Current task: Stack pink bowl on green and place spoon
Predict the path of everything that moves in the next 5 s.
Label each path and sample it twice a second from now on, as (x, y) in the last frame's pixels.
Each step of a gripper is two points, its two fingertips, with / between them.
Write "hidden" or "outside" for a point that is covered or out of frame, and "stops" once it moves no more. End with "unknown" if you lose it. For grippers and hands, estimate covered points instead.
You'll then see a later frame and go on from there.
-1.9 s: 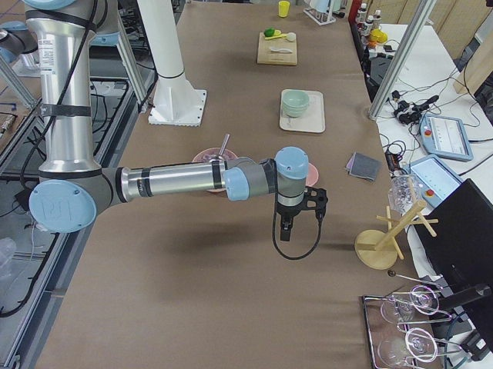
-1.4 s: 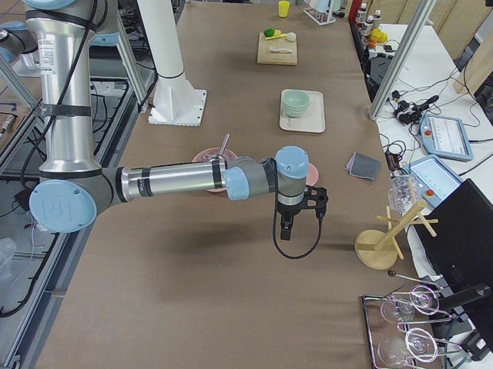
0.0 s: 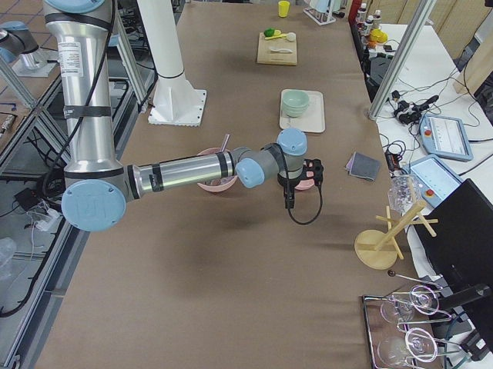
small pink bowl: (302, 176) (302, 176) (302, 176) (303, 177) (304, 171) (311, 136) (317, 102) (306, 94) (296, 87) (295, 91) (295, 95)
robot's left gripper: outside outside outside outside outside outside (281, 10)/(283, 17) (282, 19)/(283, 26) (282, 20)/(284, 27) (282, 21)/(284, 28) (282, 29)/(284, 37)
robot's right gripper: (287, 185)/(289, 206) (292, 175)/(294, 193) (301, 175)/(301, 191) (301, 182)/(301, 196) (302, 188)/(302, 191) (313, 159)/(313, 160) (310, 111)/(309, 112) (296, 93)/(296, 94) (291, 97)/(291, 97) stops

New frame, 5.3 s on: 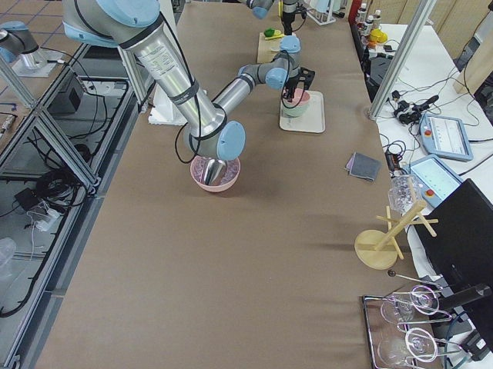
white spoon: (280, 50) (280, 50) (280, 50) (280, 50) (280, 50) (285, 63) (289, 77) (293, 87) (296, 90) (298, 92) (301, 93)
robot's left gripper: (285, 35)/(287, 43) (285, 41)/(287, 49) (285, 46)/(285, 52) (285, 49)/(285, 52) (284, 50)/(285, 52) (291, 54)/(292, 55) (294, 75)/(295, 76) (307, 87)/(308, 88) (314, 88)/(315, 90) (307, 90)/(308, 91) (307, 67)/(311, 72)
robot's right gripper: (292, 99)/(290, 101) (299, 91)/(292, 104) (302, 101)/(296, 117) (304, 104)/(299, 121) (308, 105)/(302, 122) (313, 131)/(309, 150) (305, 161)/(304, 181) (303, 166)/(302, 186) (303, 165)/(302, 186) (304, 164)/(303, 184) (307, 165)/(306, 185)

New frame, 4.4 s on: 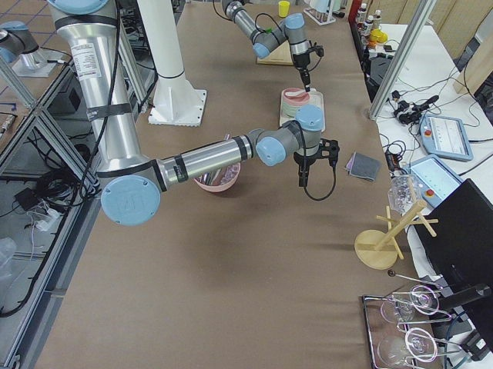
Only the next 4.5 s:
robot's left gripper: (307, 91)/(308, 92) (307, 76)/(311, 81) (301, 40)/(300, 47) (292, 3)/(287, 11) outside/(282, 4) outside/(278, 2) stops
robot's right gripper: (303, 164)/(302, 185) (306, 164)/(305, 184) (310, 179)/(312, 201) (311, 208)/(318, 232) (309, 214)/(317, 239) (302, 211)/(310, 236) (300, 213)/(307, 238) (301, 211)/(309, 237) (304, 217)/(312, 242) (301, 216)/(309, 240)

